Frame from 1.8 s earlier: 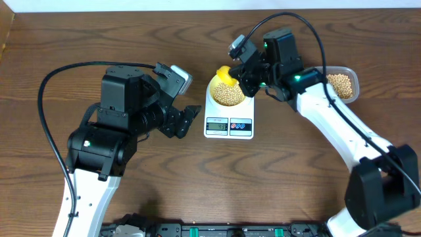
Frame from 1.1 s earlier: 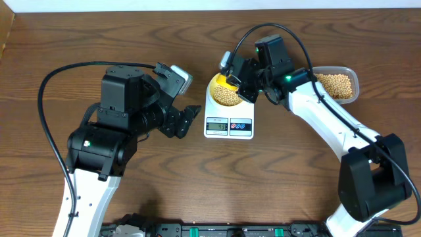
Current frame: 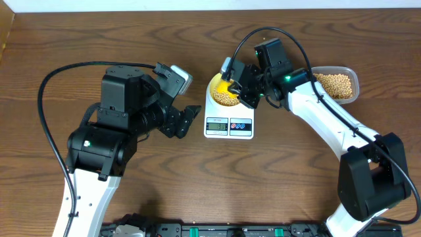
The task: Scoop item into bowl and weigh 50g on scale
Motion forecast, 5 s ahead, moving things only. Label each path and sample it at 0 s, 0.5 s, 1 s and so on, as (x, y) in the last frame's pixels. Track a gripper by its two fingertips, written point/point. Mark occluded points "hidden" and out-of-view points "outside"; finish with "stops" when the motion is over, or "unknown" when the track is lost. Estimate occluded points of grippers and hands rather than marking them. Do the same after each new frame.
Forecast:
yellow measuring scoop: (229, 88) (226, 94) (239, 78) (236, 76) (240, 74) (236, 75) (233, 76) (233, 76) (234, 77) (234, 75) (233, 72)
robot's right gripper: (230, 89)/(230, 89) (229, 92)/(229, 92) (245, 74)/(245, 74) (243, 71)/(243, 71) (248, 69)/(248, 69) (243, 71)/(243, 71) stops

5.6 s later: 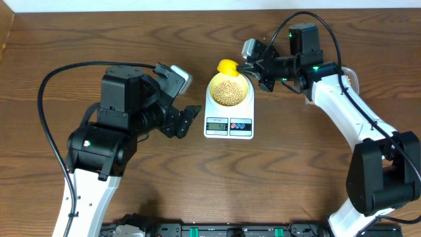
yellow measuring scoop: (232, 68) (232, 60) (303, 36) (313, 52) (323, 68) (332, 81) (332, 79) (326, 73) (306, 66) (270, 63) (255, 66)
robot's right gripper: (238, 69)/(238, 69) (239, 61)/(239, 61) (309, 37)/(309, 37) (342, 69)/(342, 69) (340, 78)/(340, 78) (329, 81)/(329, 81) (329, 73)/(329, 73) (334, 71)/(334, 71) (316, 62)/(316, 62) (276, 58)/(276, 58) (251, 66)/(251, 66)

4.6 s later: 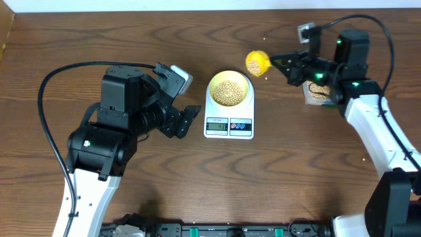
yellow measuring scoop: (262, 63) (254, 66) (245, 70) (239, 72) (239, 72) (240, 72) (240, 74) (240, 74) (240, 74) (247, 63) (294, 54)
robot's right gripper: (270, 59)/(270, 59) (249, 68)/(249, 68) (246, 72)/(246, 72) (246, 72)/(246, 72) (246, 73)/(246, 73) (246, 75)/(246, 75) (246, 75)/(246, 75) (246, 75)/(246, 75) (246, 75)/(246, 75) (255, 62)/(255, 62) (306, 49)/(306, 49)

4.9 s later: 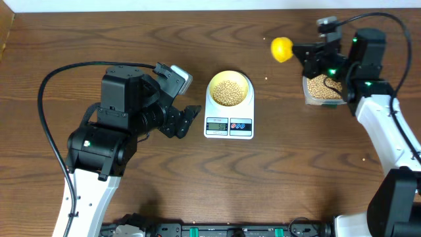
yellow measuring scoop: (287, 49) (320, 71) (349, 93) (343, 93) (342, 96) stops
robot's right gripper: (296, 48)/(296, 48) (330, 68)/(330, 68) (358, 84)/(358, 84) (348, 85)/(348, 85) (339, 89)/(355, 103) (348, 85)/(383, 96) (351, 90)/(391, 91) stops

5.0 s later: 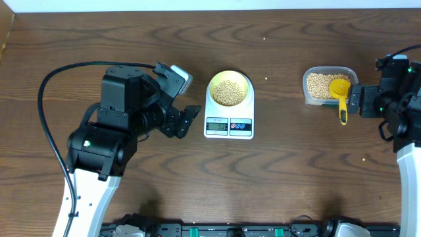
robot's left gripper: (174, 88)/(199, 108) (170, 97)/(196, 118) (168, 130)/(192, 151) (161, 134)/(188, 149) (150, 128)/(179, 139) (151, 131)/(179, 140) (143, 132)/(171, 137) (135, 132)/(164, 135) (126, 133)/(155, 134) stops

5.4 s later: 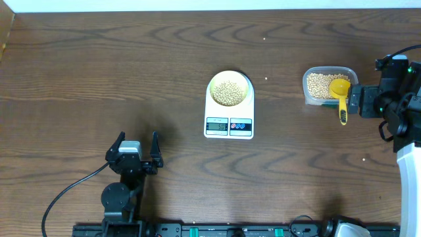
robot's right gripper: (350, 91)/(391, 91) (344, 96)/(391, 91) (340, 93)/(386, 93) (335, 106)/(376, 108) (332, 118)/(371, 120) (326, 127)/(362, 130) (323, 130)/(360, 133) stops

